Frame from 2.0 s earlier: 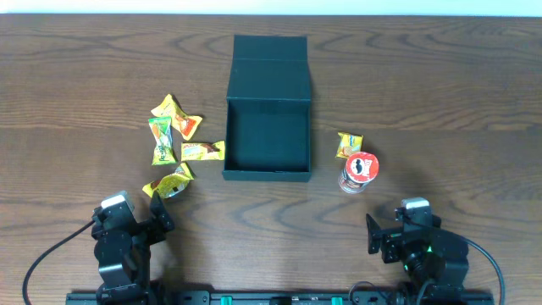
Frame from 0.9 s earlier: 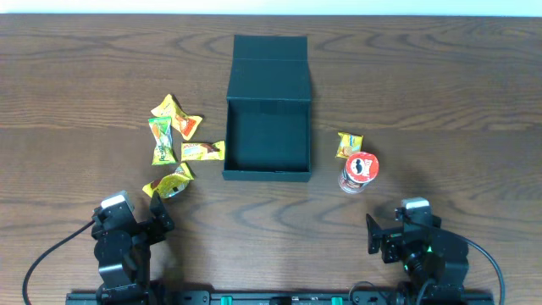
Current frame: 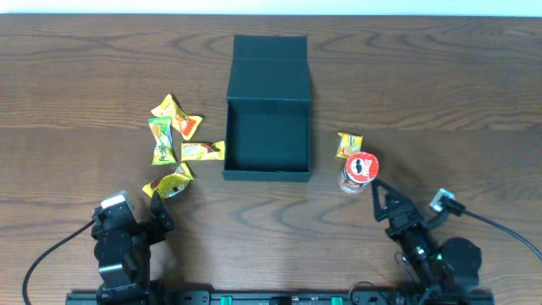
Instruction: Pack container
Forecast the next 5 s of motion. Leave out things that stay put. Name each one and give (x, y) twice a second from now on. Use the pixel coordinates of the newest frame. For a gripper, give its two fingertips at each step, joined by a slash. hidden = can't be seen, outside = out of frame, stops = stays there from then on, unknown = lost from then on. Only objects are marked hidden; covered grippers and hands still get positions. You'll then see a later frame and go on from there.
small Pringles can with red lid: (358, 172) (358, 172) (358, 172) (358, 172) (348, 158) (324, 123) (300, 88) (279, 105) (263, 130) (258, 135) (254, 141)
robot's right gripper: (376, 180)/(387, 194) (380, 153)/(390, 181) (366, 134)/(396, 165) (346, 150)/(380, 176) (344, 163)/(371, 180) (341, 150)/(364, 164) (302, 76)/(320, 86) (268, 108)/(277, 124) (269, 117)/(280, 137) (268, 119)/(288, 149) (280, 106)/(320, 114)

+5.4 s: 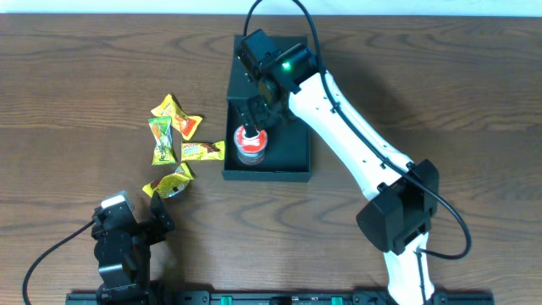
small Pringles can with red lid: (251, 145) (248, 147) (249, 148) (249, 148) (260, 144) (281, 126) (278, 131) (273, 142) (272, 146) (266, 152) (266, 148)
robot's right gripper: (253, 128)/(293, 114) (241, 139)/(278, 121) (233, 158)/(266, 135) (238, 160)/(269, 138) (252, 151)/(276, 136) (281, 136)/(304, 116) (274, 147)/(294, 125) (258, 158)/(281, 129) (254, 161)/(279, 130) (242, 160)/(269, 131) (236, 134)/(270, 111)

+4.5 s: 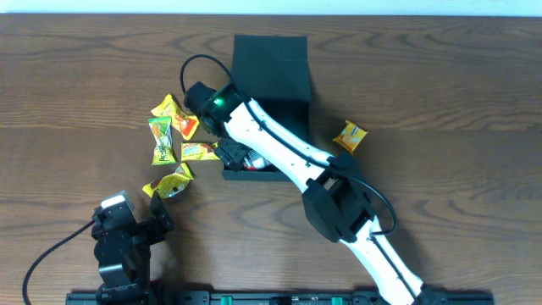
small Pringles can with red lid: (266, 152) (266, 148) (267, 146) (269, 149) (273, 158) (272, 159) (272, 159) (270, 159) (264, 159) (250, 158) (248, 157)
robot's right gripper: (242, 160)/(269, 131) (236, 134)/(270, 111) (272, 110)/(272, 110) (276, 128)/(276, 128) (286, 143)/(286, 143) (289, 141)/(289, 141) (315, 119)/(315, 119) (303, 148)/(303, 148) (293, 160)/(293, 160) (277, 164)/(277, 164) (282, 159)/(282, 159)

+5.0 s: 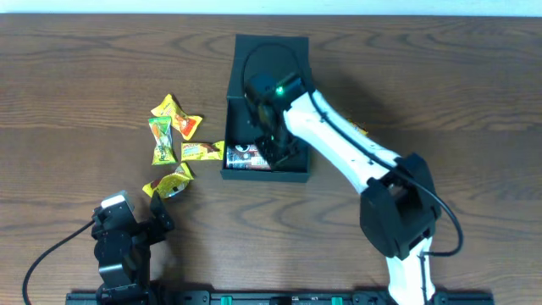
small yellow biscuit packet: (350, 137) (350, 137) (350, 137) (350, 137) hidden (350, 137) (344, 120) (337, 98) (326, 88) (295, 124) (285, 150)
robot's right gripper: (282, 159)/(282, 159) (360, 113)/(371, 113) (342, 122)/(376, 101) (345, 141)/(368, 113) (343, 151)/(365, 123) (342, 148)/(359, 127) (344, 142)/(356, 128) (342, 114)/(357, 106) (307, 90)/(324, 87) (277, 133)/(294, 131) (273, 154)/(291, 153)

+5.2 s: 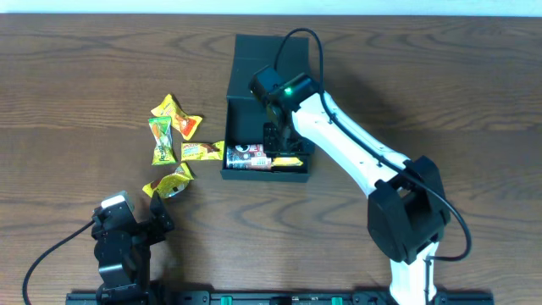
green snack packet: (162, 141) (162, 141) (162, 141) (162, 141) (162, 141) (162, 141) (162, 141) (162, 141) (162, 141) (163, 130) (168, 105)
robot's left gripper: (117, 210)/(156, 194) (117, 210)/(156, 194) (117, 210)/(156, 194) (117, 210)/(156, 194) (117, 210)/(156, 194) (117, 210)/(156, 194) (147, 209)/(165, 186) (150, 187)/(171, 167) (128, 147)/(166, 128) (138, 157)/(173, 147) (156, 150)/(159, 149)
robot's right gripper: (278, 156)/(295, 156) (279, 158)/(299, 159) (275, 157)/(304, 158) (276, 79)/(320, 70) (320, 99)/(364, 66) (340, 141)/(387, 106) (328, 174)/(368, 145) (329, 172)/(370, 142) (355, 163)/(404, 137) (385, 152)/(439, 135) (391, 150)/(447, 134)

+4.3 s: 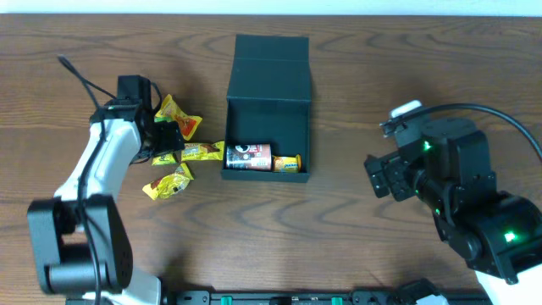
green snack packet: (162, 141) (166, 115) (170, 89) (211, 88) (277, 118) (290, 131) (293, 135) stops
robot's left gripper: (137, 157)/(175, 146) (148, 153)/(167, 149) (152, 132)/(152, 131) (222, 87)/(223, 87) (283, 129)/(283, 129) (290, 141)/(291, 141) (284, 144)/(302, 141) (285, 131)/(303, 130) (225, 78)/(251, 71) (160, 95)/(179, 80) (170, 125)/(187, 113)
robot's right gripper: (372, 156)/(424, 135) (391, 150)/(447, 135) (392, 146)/(448, 131) (424, 137)/(483, 134) (425, 136)/(485, 135) (423, 136)/(483, 135) (422, 136)/(481, 134) stops

